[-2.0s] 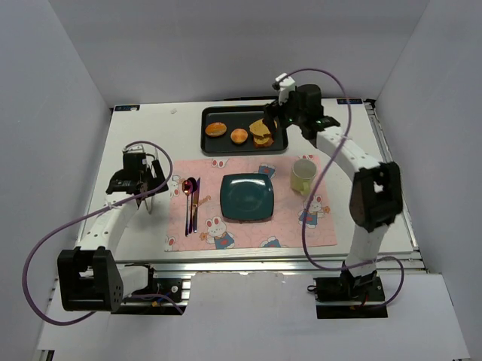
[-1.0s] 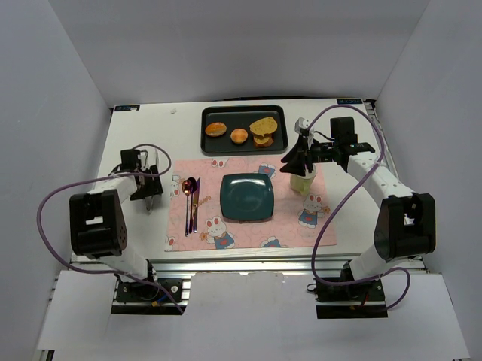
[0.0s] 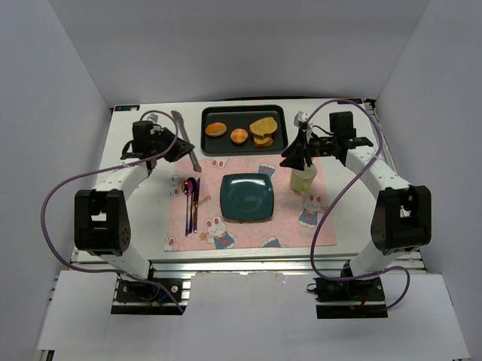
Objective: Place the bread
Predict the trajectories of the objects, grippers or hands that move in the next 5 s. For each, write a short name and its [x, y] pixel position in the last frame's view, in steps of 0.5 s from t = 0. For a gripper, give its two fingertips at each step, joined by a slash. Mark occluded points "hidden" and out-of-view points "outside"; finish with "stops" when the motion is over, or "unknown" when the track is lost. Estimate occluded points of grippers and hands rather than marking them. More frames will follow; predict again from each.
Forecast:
metal tongs: [186, 141] [204, 138] [207, 143] [205, 143] [205, 143] [206, 143] [206, 144] [206, 142] [207, 141] [208, 186] [218, 207]
oval bread roll: [215, 129] [215, 129] [215, 129] [215, 129] [215, 129] [216, 129] [216, 128] [216, 126] [221, 122] [234, 167] [247, 196]
robot's left gripper: [192, 148]/[193, 146] [207, 142]/[210, 134] [208, 150]/[210, 142] [207, 153]/[208, 142] [208, 149]/[209, 138] [209, 150]/[209, 139] [209, 150]/[210, 142] [210, 147]/[210, 141] [209, 143]/[210, 137] [206, 195]/[209, 190] [216, 215]/[220, 212]

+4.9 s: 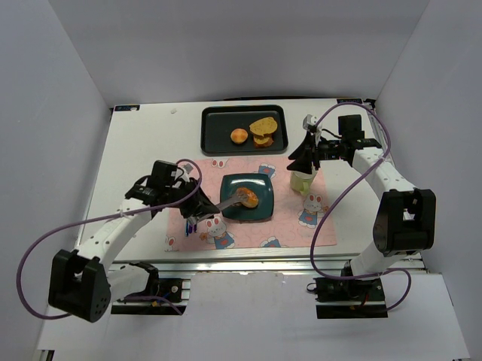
metal tongs: [218, 208] [219, 203] [208, 189] [211, 160] [217, 138] [217, 141] [220, 146] [221, 144] [221, 143] [228, 169] [233, 183]
round bun: [239, 136] [239, 136] [239, 136] [239, 136] [239, 136] [239, 136] [239, 136] [238, 133] [239, 131] [251, 159] [259, 176]
robot's left gripper: [214, 215]/[219, 211] [215, 212]/[222, 206] [204, 198]/[212, 191] [209, 172]/[213, 167] [216, 146]/[220, 139] [215, 151]/[220, 143] [219, 156]/[224, 149] [223, 150]/[225, 148] [218, 147]/[220, 145] [228, 181]/[230, 178] [232, 190]/[235, 188]

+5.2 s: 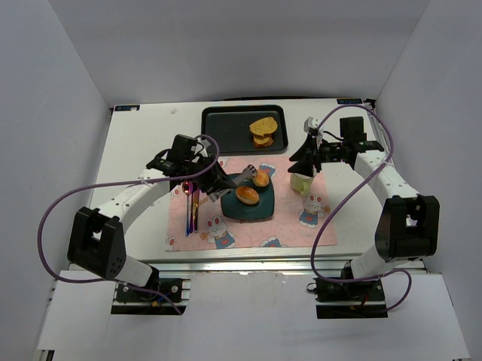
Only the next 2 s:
metal tongs: [233, 183] [225, 178] [179, 162] [144, 180] [139, 189]
robot's left gripper: [232, 191]/[236, 187] [229, 190]/[234, 186] [171, 176]/[172, 175] [140, 191]/[145, 189] [129, 201]/[146, 195]
robot's right gripper: [287, 169]/[289, 160] [287, 170]/[289, 159] [304, 147]/[304, 147] [310, 138]/[318, 135] [298, 142]/[316, 132]

